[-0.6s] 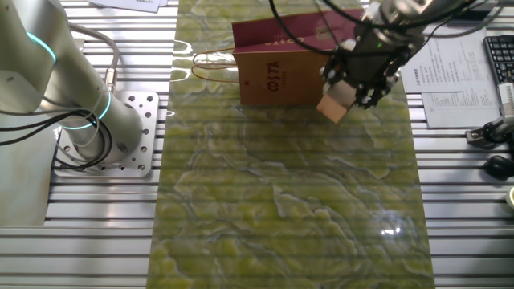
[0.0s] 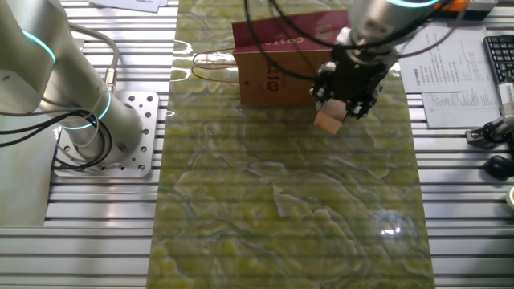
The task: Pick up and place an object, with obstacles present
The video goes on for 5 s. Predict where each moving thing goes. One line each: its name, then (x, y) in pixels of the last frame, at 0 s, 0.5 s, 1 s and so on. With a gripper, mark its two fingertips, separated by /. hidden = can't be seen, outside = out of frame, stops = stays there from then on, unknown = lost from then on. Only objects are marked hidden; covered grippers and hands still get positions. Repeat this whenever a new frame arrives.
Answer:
wooden cube: (331, 116) (327, 117) (324, 120) (323, 126) (323, 132) (323, 136) (325, 136) (325, 136) (325, 138) (329, 145) (330, 145)
gripper: (322, 109)/(342, 118) (318, 111)/(339, 120) (316, 111)/(337, 120) (317, 110)/(337, 120) (316, 121)/(336, 129) (313, 133)/(333, 138) (317, 133)/(337, 137) (316, 133)/(335, 137) (316, 133)/(335, 138) (314, 131)/(339, 138) (316, 122)/(348, 137)

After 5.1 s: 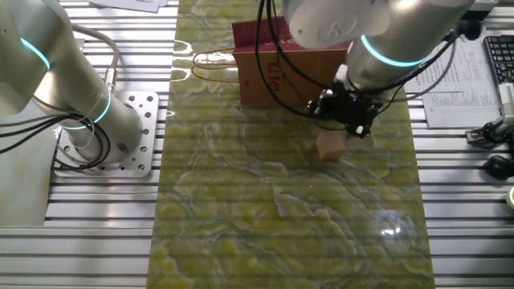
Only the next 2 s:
Costa paper bag: (295, 59) (295, 59) (295, 59) (279, 41) (227, 10)
gripper: (317, 120)/(349, 136) (333, 117)/(343, 128) (344, 117)/(344, 117) (349, 112)/(349, 112) (351, 111)/(351, 111)

